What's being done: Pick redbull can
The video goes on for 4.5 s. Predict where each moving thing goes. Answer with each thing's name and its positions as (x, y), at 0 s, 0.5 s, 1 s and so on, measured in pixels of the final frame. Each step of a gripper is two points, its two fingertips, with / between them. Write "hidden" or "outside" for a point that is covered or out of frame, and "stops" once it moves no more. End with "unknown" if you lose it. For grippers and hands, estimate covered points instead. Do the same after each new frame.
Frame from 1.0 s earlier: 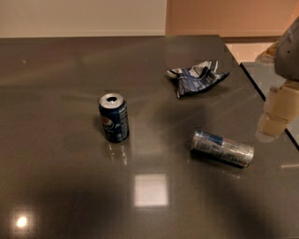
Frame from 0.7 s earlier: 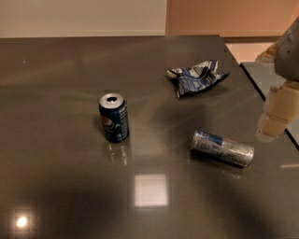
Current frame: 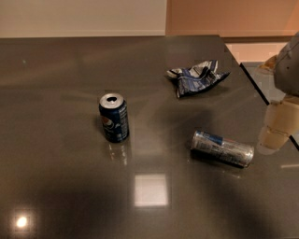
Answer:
silver and blue Red Bull can: (222, 149) (222, 149) (222, 149) (222, 149) (222, 149) (223, 150) (223, 153) (225, 148) (226, 142) (227, 136)
robot gripper: (265, 151)/(258, 72) (253, 162)/(244, 86) (241, 170)/(233, 98) (234, 174)/(227, 110) (227, 177)/(222, 121) (223, 176)/(219, 131) (222, 165)/(219, 138) (224, 162)/(218, 133) (227, 156)/(217, 127) (228, 151)/(217, 120)

